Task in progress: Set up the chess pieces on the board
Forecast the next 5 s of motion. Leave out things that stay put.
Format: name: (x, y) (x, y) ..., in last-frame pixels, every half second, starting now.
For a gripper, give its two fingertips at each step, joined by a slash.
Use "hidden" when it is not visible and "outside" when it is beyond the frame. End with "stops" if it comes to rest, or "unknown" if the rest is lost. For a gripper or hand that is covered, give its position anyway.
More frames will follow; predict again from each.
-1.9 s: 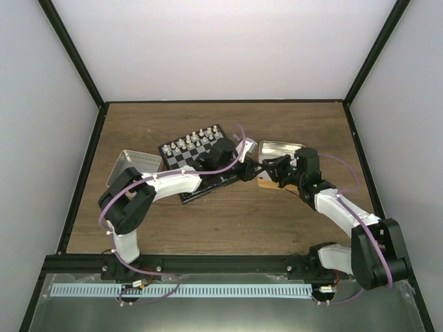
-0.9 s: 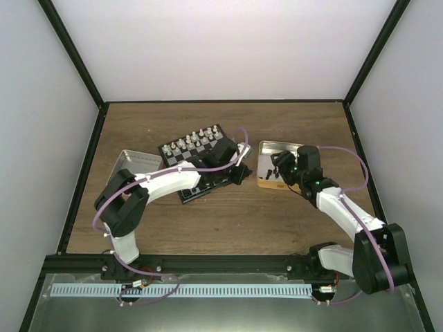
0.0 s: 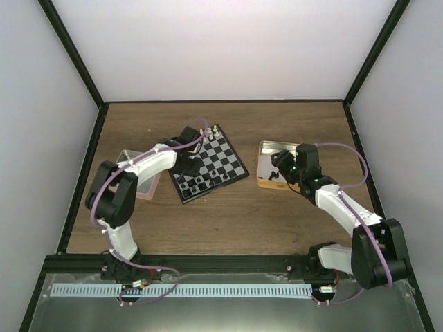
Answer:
robot's left gripper: (190, 171)/(191, 171) (188, 167)/(196, 168) (190, 168)/(192, 168) (200, 171)/(202, 171) (200, 181)/(202, 182) (200, 183)/(204, 184) (199, 172)/(208, 174) (200, 165)/(209, 166) (199, 166)/(209, 168) (200, 165)/(211, 167) (205, 161)/(216, 162)
robot's right gripper: (273, 155)/(282, 165) (272, 156)/(281, 166) (272, 156)/(281, 166) (272, 157)/(281, 167) (272, 157)/(281, 167) (272, 157)/(281, 167) (276, 152)/(286, 158) (275, 153)/(284, 156) (278, 154)/(282, 155) (280, 156)/(281, 157) (272, 156)/(281, 158)

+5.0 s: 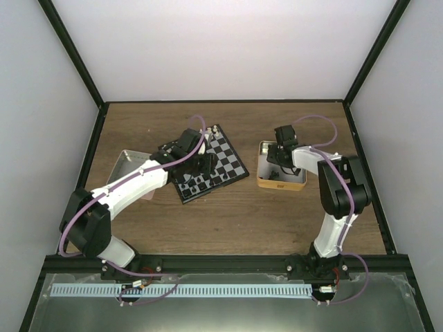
robot's left gripper: (205, 161)/(216, 162) (205, 161)/(217, 162) (205, 161)/(217, 162) (205, 161)/(217, 162) (205, 162)/(217, 163) (205, 162)/(217, 163) (205, 162)/(217, 163) (204, 163)/(215, 164) (198, 162)/(210, 164) stops
robot's right gripper: (272, 156)/(281, 158) (270, 150)/(281, 151) (265, 150)/(274, 150) (260, 150)/(272, 150) (264, 148)/(272, 148) (262, 147)/(272, 149) (266, 148)/(270, 149) (268, 151)/(269, 151) (247, 148)/(248, 149) (238, 172)/(239, 172) (237, 172)/(238, 172)

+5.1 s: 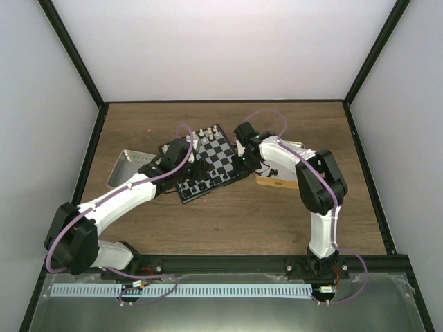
robot's left gripper: (196, 164)/(209, 166) (196, 164)/(209, 166) (196, 165)/(209, 166) (196, 165)/(209, 166) (201, 160)/(214, 162) (208, 146)/(222, 149) (218, 151)/(228, 153) (221, 154)/(228, 154) (223, 150)/(229, 151) (226, 150)/(227, 150) (221, 161)/(222, 161)
robot's right gripper: (237, 172)/(238, 172) (236, 171)/(238, 171) (235, 170)/(241, 169) (237, 171)/(240, 171) (232, 158)/(235, 159) (226, 152)/(227, 155) (226, 147)/(226, 150) (227, 145)/(227, 148) (227, 146)/(227, 149) (227, 145)/(227, 152) (252, 142)/(260, 152)

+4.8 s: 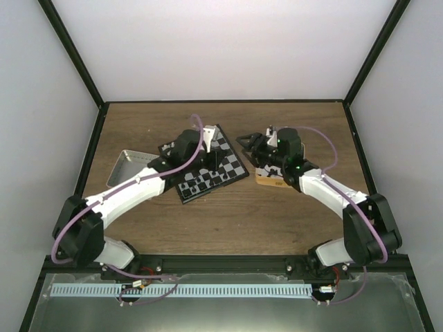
robot's left gripper: (225, 153)/(226, 153) (222, 160)/(223, 160) (218, 169)/(220, 170) (218, 170)/(220, 171) (218, 169)/(222, 170) (211, 152)/(219, 155) (196, 151)/(208, 154) (196, 147)/(209, 151) stops
robot's right gripper: (238, 139)/(242, 150) (260, 152)/(269, 161) (261, 151)/(271, 160) (261, 151)/(271, 160) (261, 153)/(271, 162) (266, 150)/(279, 158) (278, 143)/(289, 150) (287, 160)/(297, 164) (289, 166)/(299, 170) (289, 166)/(299, 170) (290, 162)/(298, 166)

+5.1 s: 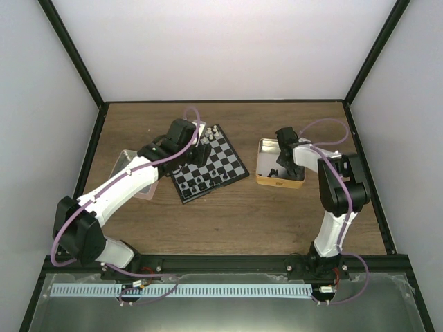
black chess piece: hidden hidden (249, 135) (242, 141) (234, 147) hidden hidden hidden hidden hidden hidden
robot's left gripper: (197, 147)/(210, 151) (198, 147)/(211, 151) (211, 140)/(225, 141) (230, 146)/(234, 144) (232, 148)/(233, 147) (225, 150)/(226, 150) (211, 150)/(213, 151) (226, 153)/(228, 154) (226, 161)/(230, 162) (226, 157)/(236, 159) (226, 163)/(233, 164)
robot's right gripper: (291, 162)/(297, 165) (284, 149)/(288, 151) (247, 140)/(249, 139) (233, 151)/(233, 148) (231, 153)/(232, 150) (229, 154)/(235, 143) (248, 140)/(265, 139) (275, 144)/(293, 153) (276, 146)/(293, 156) stops

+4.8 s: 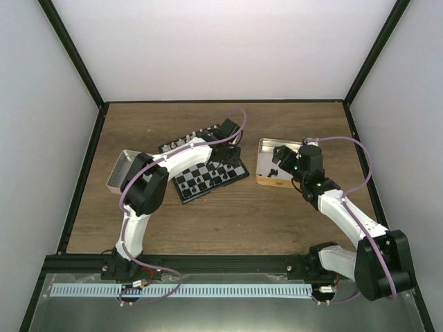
yellow metal tin: (281, 163) (281, 163) (281, 163) (281, 163) (281, 163) (281, 163) (281, 163) (282, 162) (284, 163) (287, 164) (290, 166)
robot's left gripper: (226, 157)/(235, 159) (228, 164)/(230, 164) (231, 166)/(233, 166) (230, 169)/(231, 169) (229, 170)/(233, 171) (230, 160)/(238, 163) (205, 147)/(219, 150) (193, 150)/(207, 152) stops
robot's right gripper: (275, 148)/(292, 159) (275, 150)/(292, 160) (275, 150)/(292, 161) (275, 151)/(292, 162) (274, 151)/(291, 162) (272, 149)/(288, 160) (276, 136)/(290, 150) (284, 136)/(295, 151) (285, 134)/(295, 147) (286, 137)/(292, 143) (275, 142)/(281, 144)

